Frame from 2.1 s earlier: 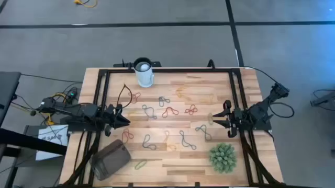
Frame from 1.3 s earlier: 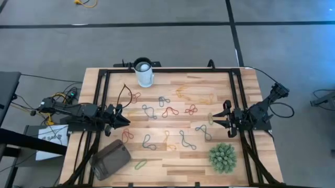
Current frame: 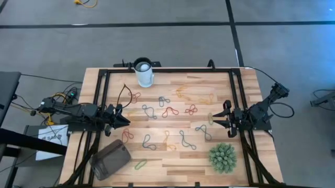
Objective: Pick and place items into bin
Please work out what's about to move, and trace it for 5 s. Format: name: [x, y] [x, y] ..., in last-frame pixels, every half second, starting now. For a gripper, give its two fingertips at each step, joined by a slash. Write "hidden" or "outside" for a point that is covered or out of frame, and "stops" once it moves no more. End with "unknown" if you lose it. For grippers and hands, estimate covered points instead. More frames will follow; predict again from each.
robot's left gripper: [130, 123]/[129, 124] [130, 123]/[129, 125] [131, 110]/[131, 112] [129, 103]/[130, 104] [126, 96]/[127, 98] [125, 95]/[126, 97] [120, 97]/[121, 99] [122, 97]/[123, 98] [128, 100]/[129, 102] [137, 103]/[138, 105] [133, 111]/[134, 113]
robot's right gripper: [213, 121]/[212, 116] [213, 121]/[212, 116] [213, 121]/[212, 116] [213, 121]/[212, 116] [213, 120]/[212, 116] [218, 110]/[218, 106] [225, 103]/[224, 99] [225, 104]/[225, 100] [227, 103]/[227, 99] [222, 92]/[223, 89] [215, 99]/[216, 96]

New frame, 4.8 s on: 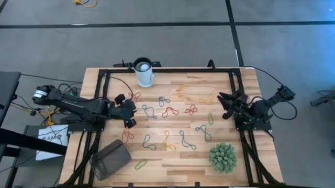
robot's left gripper: [136, 109]/[137, 111] [135, 113]/[136, 115] [134, 111]/[134, 113] [132, 111]/[132, 111] [132, 109]/[132, 109] [132, 112]/[132, 112] [131, 112]/[132, 113] [132, 110]/[134, 114] [133, 112]/[133, 114] [128, 106]/[128, 106] [116, 118]/[116, 118]

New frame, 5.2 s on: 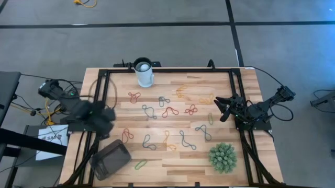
yellow rubber band: hidden [114, 147] [120, 149] [120, 152] stops
robot's left gripper: [107, 124]/[107, 124] [109, 147]/[109, 147] [115, 154]/[115, 154] [119, 155]/[119, 155] [118, 154]/[119, 157] [119, 143]/[118, 147] [119, 114]/[120, 118] [115, 97]/[117, 101] [116, 102]/[117, 106] stops
robot's right gripper: [214, 100]/[215, 98] [214, 100]/[215, 98] [214, 100]/[215, 98] [214, 100]/[215, 97] [214, 100]/[215, 97] [214, 100]/[215, 98] [215, 99]/[216, 96] [215, 88]/[217, 85] [206, 100]/[207, 96] [207, 102]/[208, 99] [206, 105]/[207, 102]

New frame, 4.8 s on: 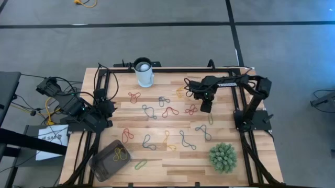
yellow rubber band: hidden hidden hidden hidden [134, 111] hidden hidden hidden hidden hidden [121, 154]
robot's left gripper: [116, 103]/[117, 107] [116, 103]/[117, 107] [118, 100]/[120, 103] [127, 103]/[128, 107] [133, 108]/[134, 112] [133, 107]/[134, 111] [131, 107]/[131, 107] [114, 137]/[114, 137] [111, 152]/[111, 152] [115, 161]/[115, 161] [120, 150]/[120, 152]
robot's right gripper: [207, 104]/[208, 101] [207, 106]/[207, 103] [202, 104]/[202, 104] [164, 103]/[164, 103] [138, 107]/[138, 107] [131, 108]/[131, 108] [134, 109]/[135, 106] [150, 115]/[151, 111] [152, 120]/[152, 116] [152, 116]/[152, 113] [152, 111]/[152, 108]

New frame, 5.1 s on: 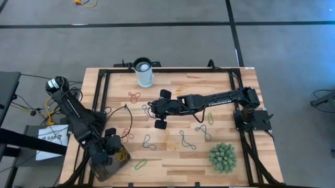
robot's left gripper: [120, 150]/[120, 152] [120, 145]/[119, 147] [120, 102]/[120, 105] [119, 88]/[121, 90] [132, 93]/[133, 95] [132, 89]/[132, 91] [132, 89]/[133, 91] [136, 93]/[136, 94] [145, 99]/[145, 101] stops
robot's right gripper: [152, 111]/[152, 108] [162, 99]/[163, 96] [187, 84]/[188, 80] [182, 88]/[183, 85] [180, 96]/[180, 94] [179, 96]/[180, 94] [179, 95]/[179, 95] [174, 99]/[174, 99] [177, 99]/[177, 99] [179, 101]/[181, 97] [178, 99]/[179, 95]

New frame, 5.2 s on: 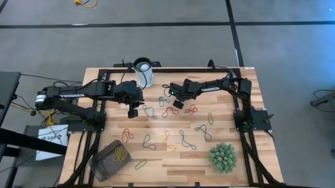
yellow rubber band: hidden hidden hidden hidden [152, 104] [149, 103] [148, 103] hidden hidden hidden [115, 150]
robot's left gripper: [144, 101]/[144, 103] [144, 99]/[144, 101] [150, 102]/[150, 104] [153, 103]/[153, 106] [152, 101]/[153, 106] [152, 97]/[152, 102] [150, 100]/[150, 100] [139, 121]/[139, 121] [115, 148]/[115, 148] [110, 151]/[110, 151] [112, 150]/[112, 150]
robot's right gripper: [180, 95]/[181, 92] [173, 95]/[173, 95] [163, 99]/[163, 99] [153, 101]/[153, 101] [151, 100]/[151, 100] [149, 101]/[149, 101] [149, 102]/[149, 99] [165, 112]/[166, 109] [169, 117]/[170, 115] stops

